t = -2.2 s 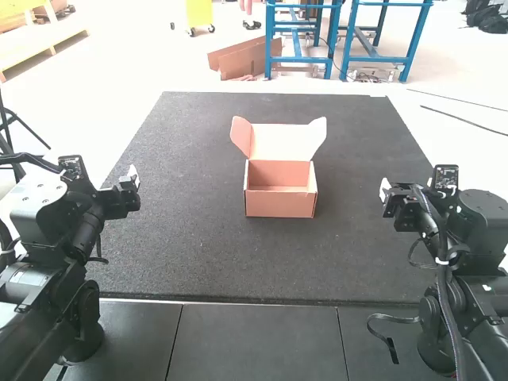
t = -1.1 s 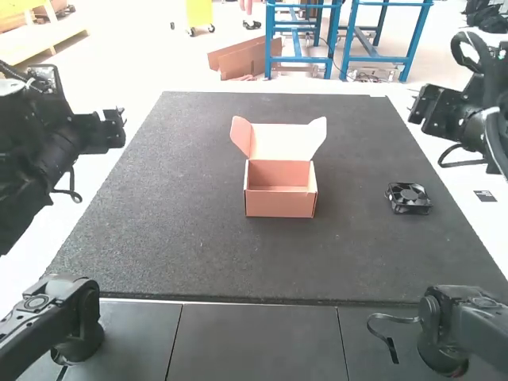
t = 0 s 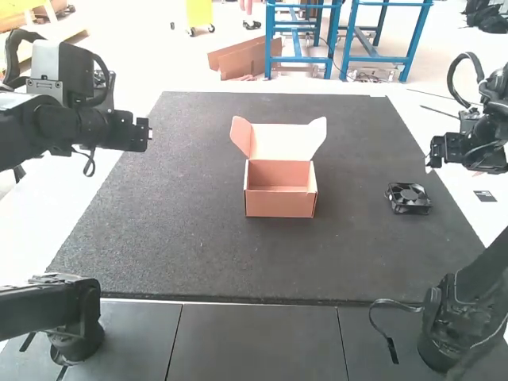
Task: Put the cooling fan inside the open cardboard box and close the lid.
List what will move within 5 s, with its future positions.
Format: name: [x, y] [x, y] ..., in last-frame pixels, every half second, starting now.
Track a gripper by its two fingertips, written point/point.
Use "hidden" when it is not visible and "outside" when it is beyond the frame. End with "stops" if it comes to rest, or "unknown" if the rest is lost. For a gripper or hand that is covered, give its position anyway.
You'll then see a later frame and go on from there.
black cooling fan: [409, 198] [409, 198] [409, 198] [409, 198] [409, 198] [410, 198] [413, 192] [413, 163] [362, 148] [299, 151] [279, 157]
robot's right gripper: [430, 169]/[470, 171] [425, 172]/[461, 173] [424, 186]/[458, 187] [426, 190]/[460, 191] [421, 193]/[453, 194] [427, 198]/[444, 198] [430, 199]/[430, 199] [437, 180]/[437, 180] [386, 146]/[386, 146] [322, 150]/[322, 150] [291, 157]/[291, 157]

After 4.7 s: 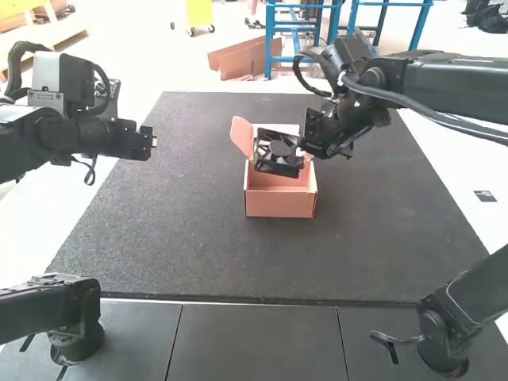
black cooling fan: [279, 153] [279, 160] [279, 169] [279, 185] [279, 191] stops
robot's left gripper: [114, 138]/[157, 141] [114, 135]/[157, 138] [114, 133]/[157, 137] [117, 138]/[159, 141] [132, 132]/[171, 136] [178, 123]/[213, 128] [188, 124]/[221, 127] [196, 115]/[228, 117] [215, 120]/[246, 121] stops
robot's right gripper: [300, 155]/[300, 155] [293, 157]/[293, 157] [296, 168]/[296, 168] [283, 168]/[304, 170] [299, 98]/[332, 105] [325, 118]/[359, 119] [325, 112]/[358, 113] [319, 113]/[349, 114] [312, 115]/[341, 117] [317, 116]/[336, 119] [319, 119]/[332, 121]

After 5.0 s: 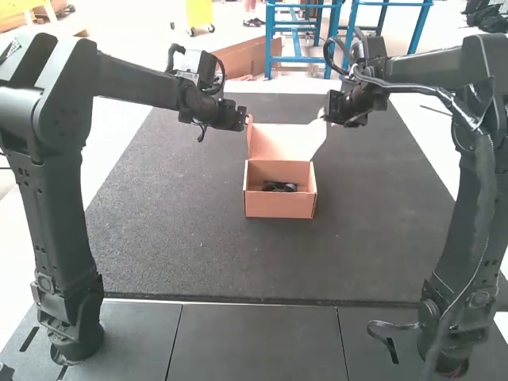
robot's left gripper: [217, 120]/[247, 122] [217, 120]/[248, 121] [217, 120]/[248, 121] [217, 123]/[248, 125] [222, 130]/[253, 132] [220, 130]/[251, 132] [221, 138]/[252, 141] [214, 143]/[246, 146] [211, 143]/[243, 146] [212, 108]/[246, 111] [231, 128]/[263, 134]
robot's right gripper: [319, 119]/[332, 121] [320, 123]/[327, 125] [322, 122]/[322, 122] [302, 122]/[302, 122] [309, 128]/[309, 128] [310, 136]/[310, 136] [303, 151]/[303, 151] [305, 172]/[305, 172] [309, 179]/[318, 176] [307, 146]/[340, 140] [360, 125]/[396, 124]

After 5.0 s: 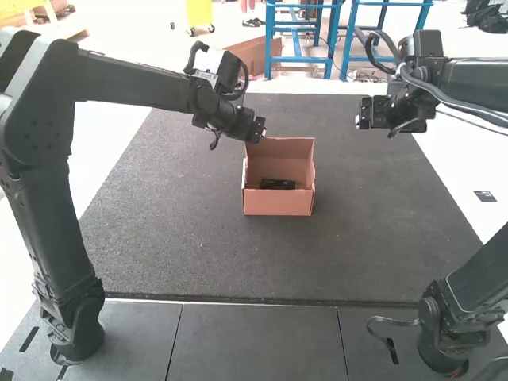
cardboard box with hinged lid: [279, 176] [278, 187] stops
robot's left gripper: [231, 128]/[263, 134] [239, 154]/[270, 163] [237, 171]/[268, 181] [201, 61]/[240, 62] [167, 64]/[209, 64] [142, 116]/[184, 117] [140, 150]/[180, 153] [123, 168]/[164, 168] [94, 174]/[138, 169] [96, 177]/[140, 174] [96, 177]/[140, 174]
robot's right gripper: [360, 125]/[396, 124] [357, 135]/[393, 134] [357, 139]/[392, 139] [359, 99]/[396, 102] [383, 89]/[425, 92] [393, 120]/[439, 120] [387, 157]/[432, 155] [383, 178]/[427, 175] [384, 180]/[427, 177] [388, 183]/[432, 183] [390, 183]/[433, 183]

